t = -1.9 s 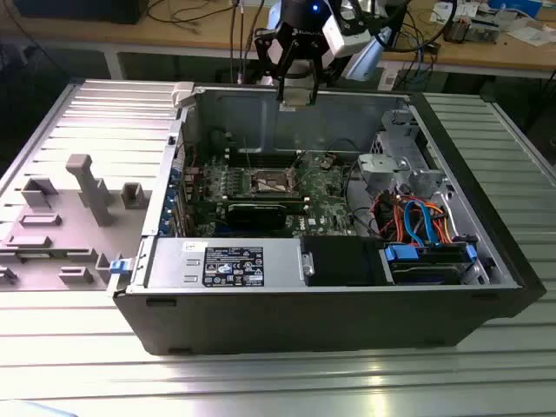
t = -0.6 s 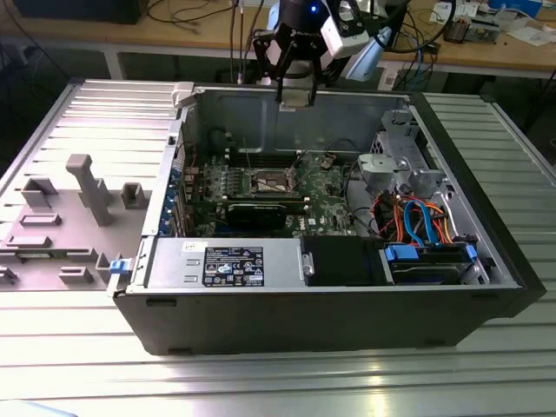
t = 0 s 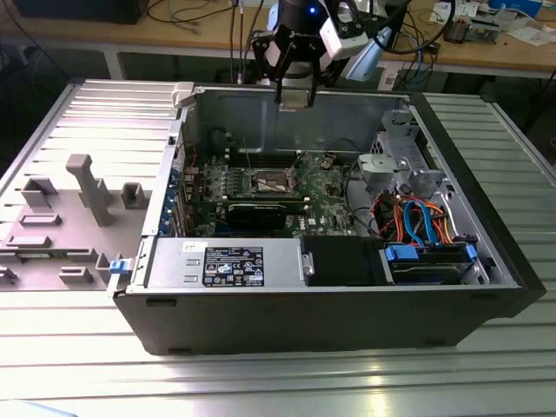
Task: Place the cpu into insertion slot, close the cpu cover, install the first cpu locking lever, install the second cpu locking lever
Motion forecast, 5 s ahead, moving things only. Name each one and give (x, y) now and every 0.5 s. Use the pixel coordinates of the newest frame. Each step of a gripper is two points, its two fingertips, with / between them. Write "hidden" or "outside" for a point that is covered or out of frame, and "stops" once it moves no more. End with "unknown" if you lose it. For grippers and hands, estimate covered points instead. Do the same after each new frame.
silver cpu chip: (295, 99) (295, 100) (294, 102) (293, 105) (293, 106) stops

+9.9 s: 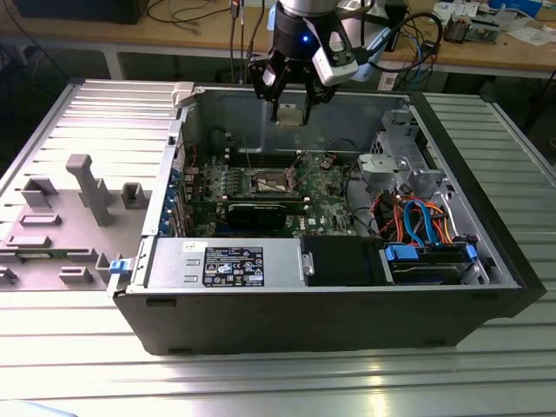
silver cpu chip: (289, 117) (289, 119) (289, 119) (289, 120) (287, 121) (286, 123) (286, 125) (284, 126) stops
gripper: (303, 122)/(276, 120) (303, 122)/(276, 121) (303, 123)/(276, 122) (302, 124)/(276, 122) (301, 125)/(274, 123) (299, 127)/(272, 125) (299, 130)/(272, 128) (298, 130)/(271, 129) (296, 131)/(269, 129) stops

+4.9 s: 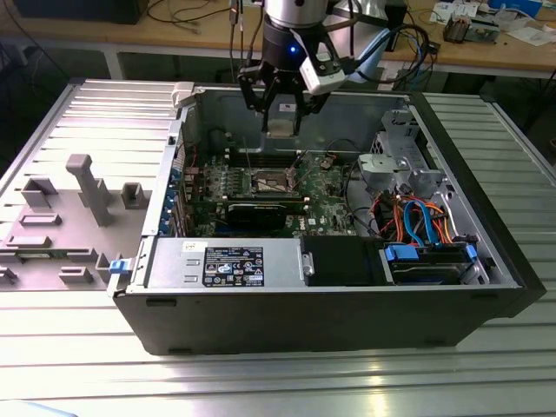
silver cpu chip: (281, 129) (280, 129) (279, 130) (279, 130) (278, 131) (277, 133) (275, 134) stops
gripper: (294, 132)/(267, 131) (293, 133)/(266, 132) (293, 134)/(266, 132) (292, 135)/(265, 133) (292, 135)/(265, 134) (291, 137)/(264, 135) (288, 138)/(262, 137) stops

